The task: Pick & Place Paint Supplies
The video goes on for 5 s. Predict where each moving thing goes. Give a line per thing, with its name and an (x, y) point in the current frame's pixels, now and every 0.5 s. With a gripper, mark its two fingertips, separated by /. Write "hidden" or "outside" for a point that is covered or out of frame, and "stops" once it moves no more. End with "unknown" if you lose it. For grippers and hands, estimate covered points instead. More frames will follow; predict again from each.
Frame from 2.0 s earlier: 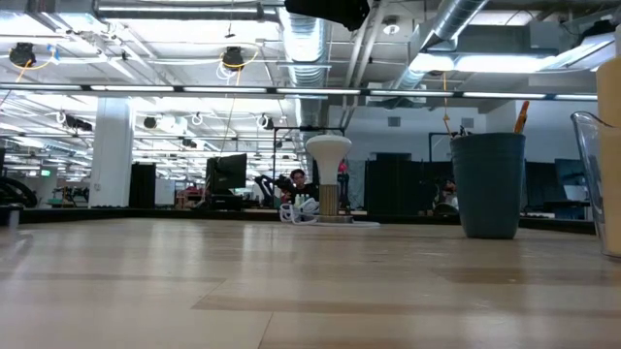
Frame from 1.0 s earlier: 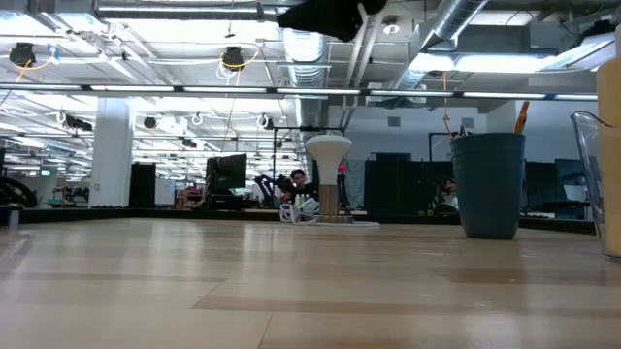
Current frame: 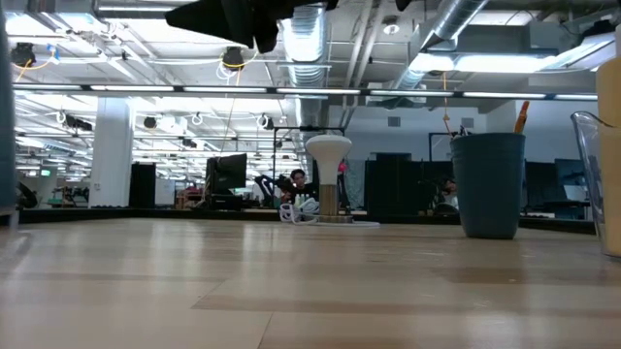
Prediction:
empty teal cup: (3, 121) (14, 70) (92, 50) (110, 43) (175, 31) (184, 19) (171, 21) stops
robot's left gripper: outside outside (95, 35)/(74, 1) (123, 31)/outside (179, 14)/outside outside outside outside outside outside outside
robot's right gripper: outside/(168, 19) outside/(157, 33) outside outside outside outside outside outside outside outside outside

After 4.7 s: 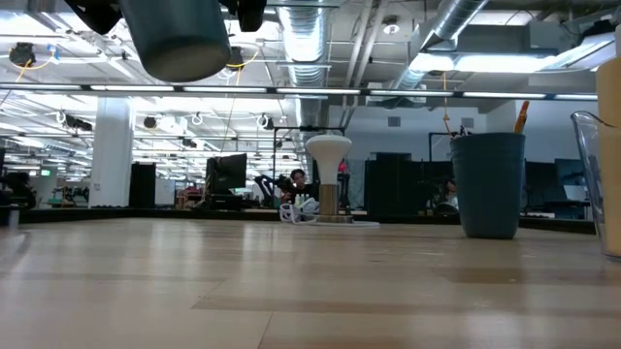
empty teal cup: (175, 19) (175, 20) (176, 20) (175, 27) (240, 37) hidden hidden hidden hidden hidden hidden

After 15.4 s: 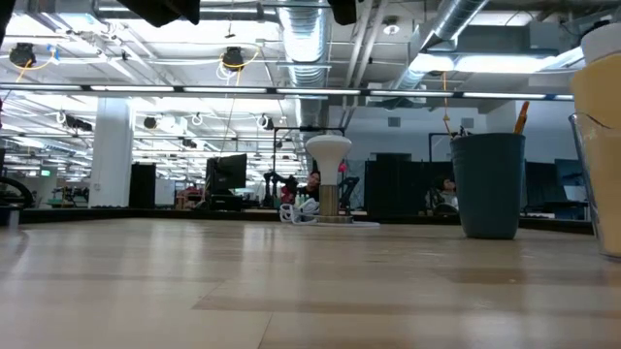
yellow paint bottle: (603, 138) (609, 142) (613, 147) stops

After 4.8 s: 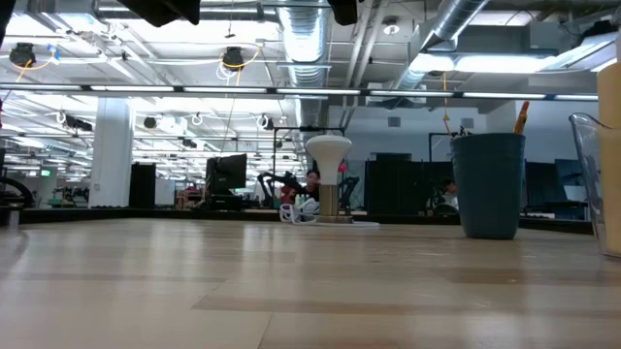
robot's left gripper: outside outside outside outside outside (262, 40)/outside (26, 10)/outside outside outside outside outside

